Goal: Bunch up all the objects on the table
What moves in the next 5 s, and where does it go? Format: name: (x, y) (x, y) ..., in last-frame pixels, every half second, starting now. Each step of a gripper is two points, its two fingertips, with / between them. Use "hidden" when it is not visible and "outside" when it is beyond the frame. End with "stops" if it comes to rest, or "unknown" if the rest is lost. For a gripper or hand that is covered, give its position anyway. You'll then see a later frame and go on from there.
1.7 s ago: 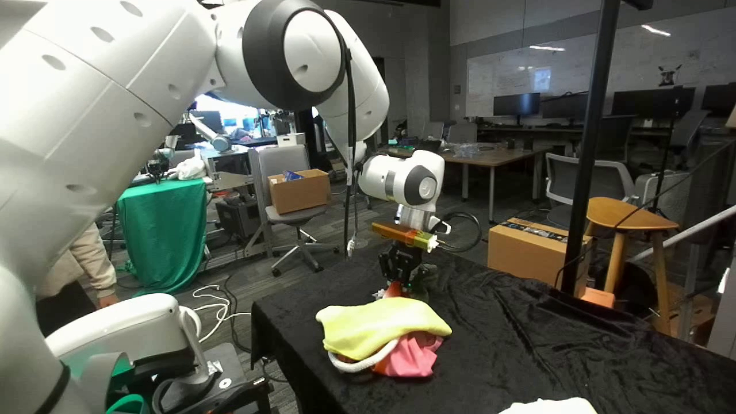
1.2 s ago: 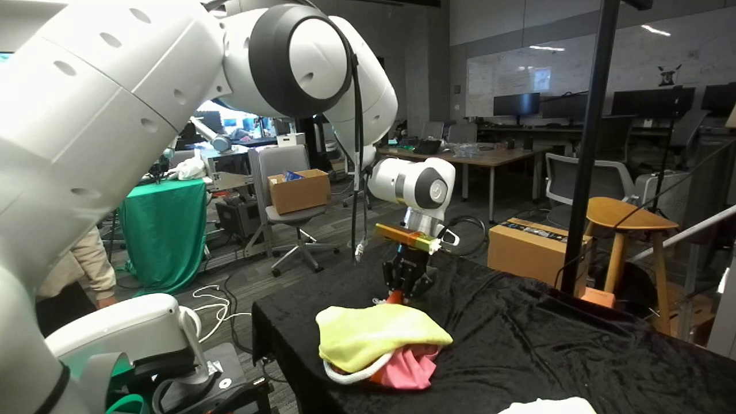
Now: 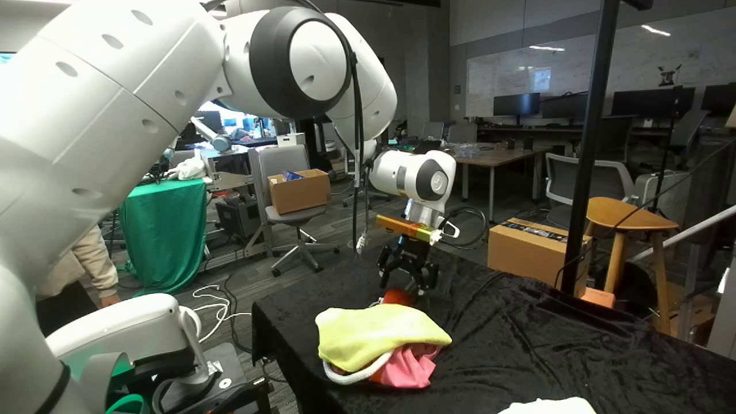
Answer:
gripper: (414, 304)/(385, 290) (421, 301)/(391, 286) (455, 292)/(425, 273) (478, 316)/(455, 289) (492, 360)/(479, 325) (511, 382)/(503, 343) (526, 413)/(524, 374) outside/(528, 399) outside outside outside

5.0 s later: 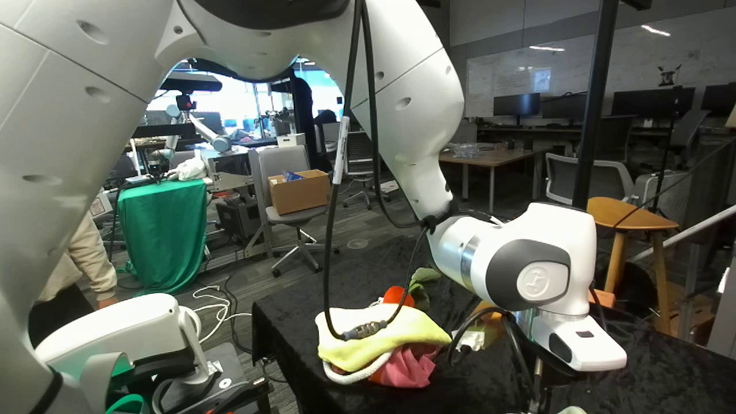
pale green cloth: (561, 413) (558, 408) (567, 385) (556, 352) (528, 334) (503, 324) (486, 316) (459, 306) (433, 302) (421, 304) (422, 303)
plush carrot with green leaves: (406, 294) (406, 294) (407, 294) (407, 293) (407, 293) (407, 293) (406, 293) (401, 293) (391, 294) (382, 296) (383, 295)
gripper: outside outside (547, 388)/(547, 383) (532, 339)/(529, 335) (484, 325)/(481, 322) (464, 320)/(460, 318) (462, 314)/(458, 313) (435, 300)/(430, 300) (408, 298)/(403, 298) (398, 304)/(392, 304) (407, 304)/(378, 300)

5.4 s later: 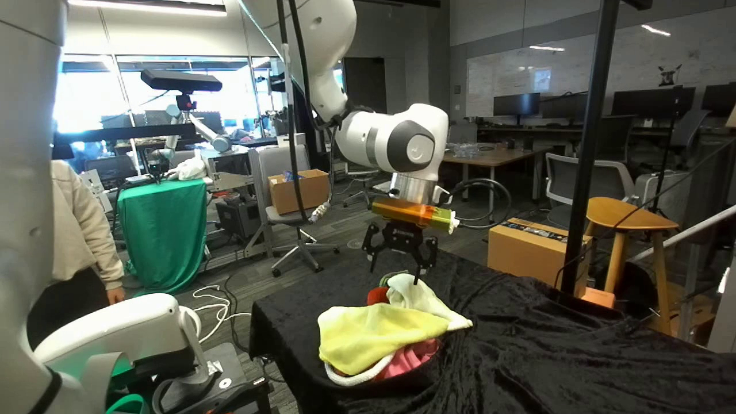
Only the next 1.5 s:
gripper: (415, 283)/(375, 273) (368, 244)/(336, 228) (286, 236)/(270, 215) (291, 256)/(281, 234)

